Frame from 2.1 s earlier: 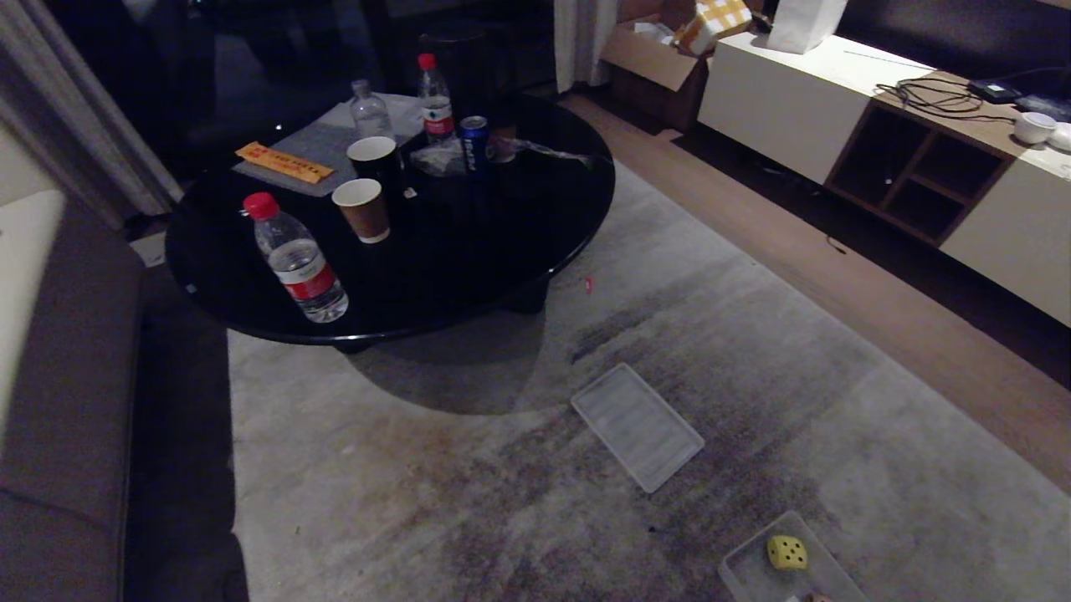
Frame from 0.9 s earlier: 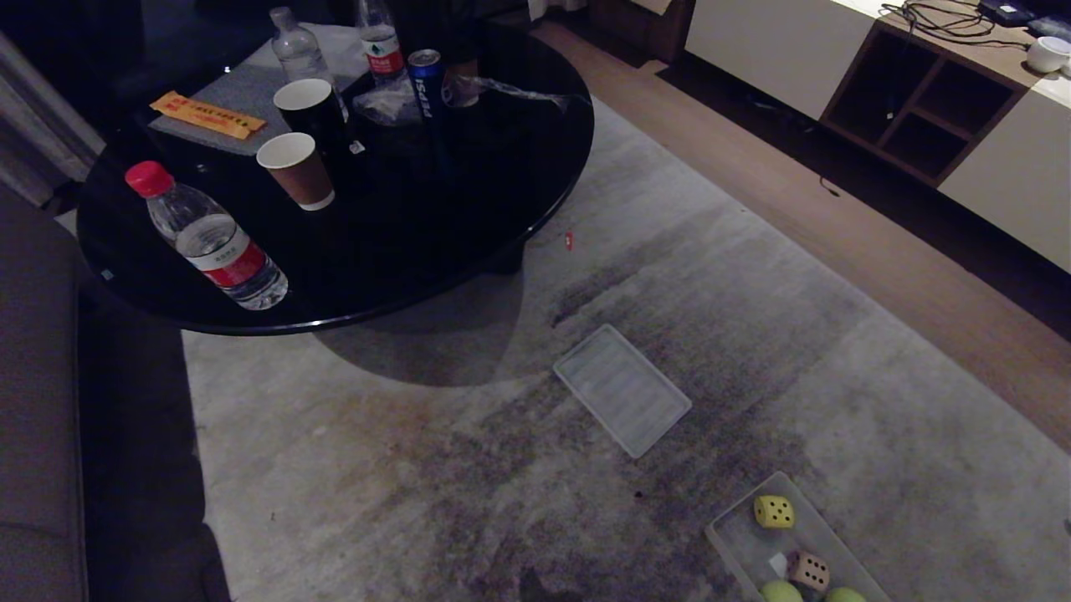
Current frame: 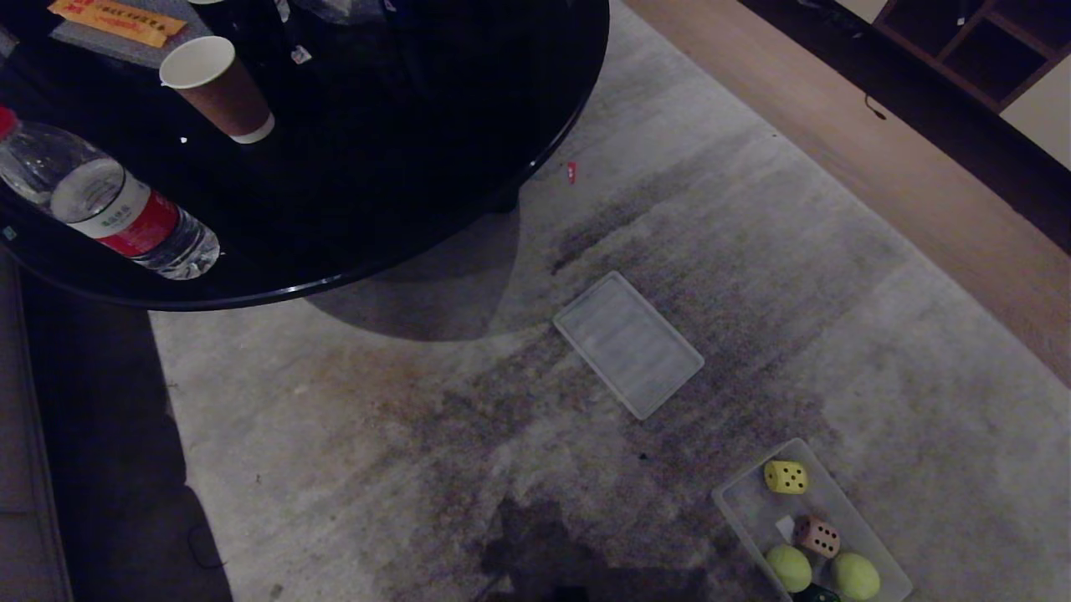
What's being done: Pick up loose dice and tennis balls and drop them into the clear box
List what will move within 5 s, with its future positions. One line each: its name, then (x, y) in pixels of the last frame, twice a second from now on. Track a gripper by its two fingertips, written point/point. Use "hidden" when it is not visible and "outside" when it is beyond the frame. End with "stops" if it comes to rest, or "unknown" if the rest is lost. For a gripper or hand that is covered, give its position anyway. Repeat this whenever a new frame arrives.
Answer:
red die: hidden hidden hidden hidden hidden hidden hidden hidden (1068, 560) (985, 488) (879, 440)
robot's right gripper: outside outside outside outside outside outside outside outside outside (952, 476)/(1004, 488) (865, 436)/(908, 448)

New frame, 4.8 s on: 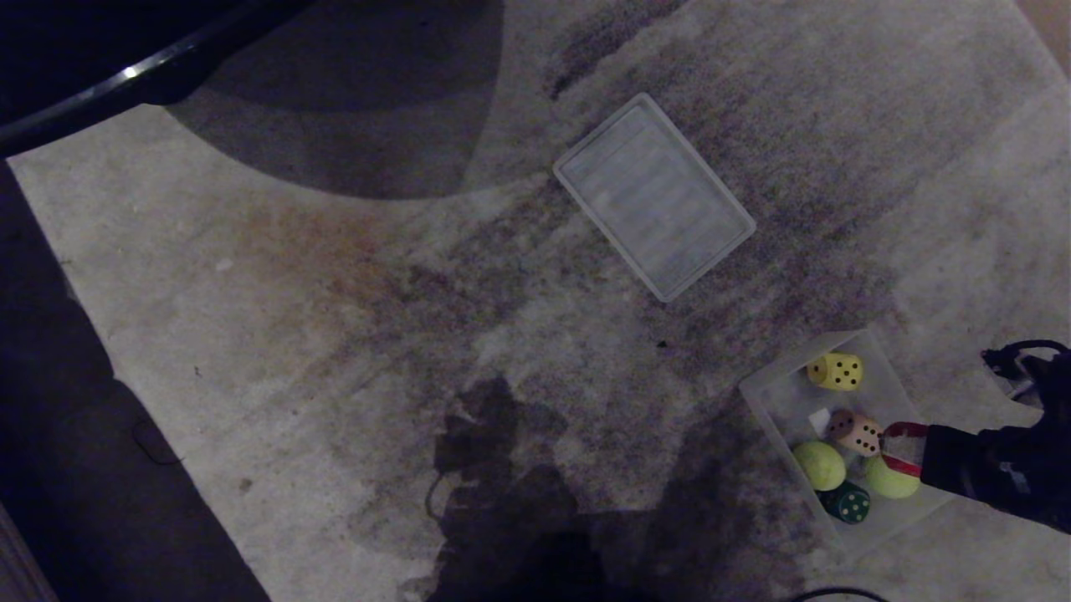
red die: (910, 450) (832, 426) (804, 423) (802, 423) (802, 423) (802, 423) (802, 423) (796, 428) (784, 438) (774, 451) (765, 467)
robot's right gripper: (891, 446)/(937, 458) (848, 444)/(900, 458) (854, 450)/(929, 470) (953, 530)/(972, 532) outside outside outside stops

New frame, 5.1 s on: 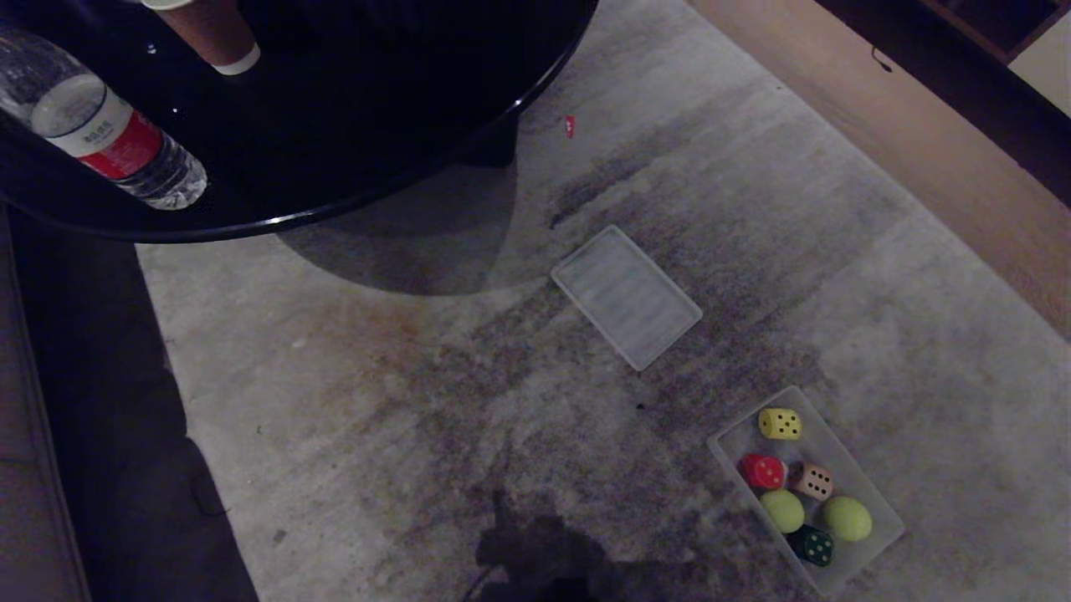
red die: (763, 472) (755, 488) (749, 507) (745, 527) (742, 548) (741, 571) (741, 590) (740, 595) hidden hidden hidden

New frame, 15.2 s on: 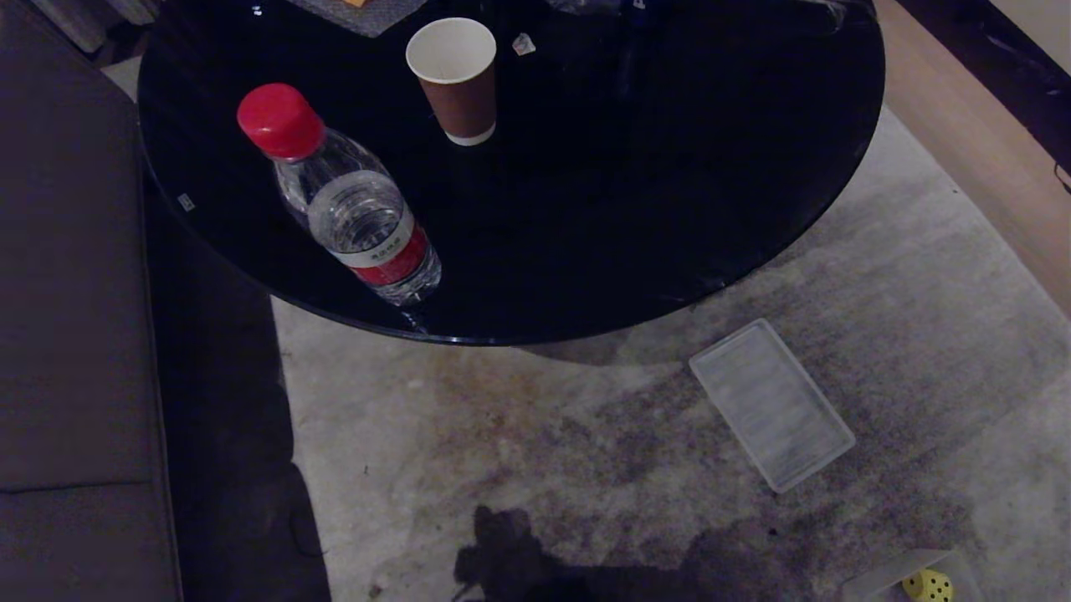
robot's right gripper: outside outside outside outside (943, 418)/(945, 419) (900, 422)/(902, 423) (874, 442)/(920, 457) (855, 440)/(920, 463) (831, 438)/(894, 469) (816, 431)/(862, 457) (837, 447)/(838, 448)

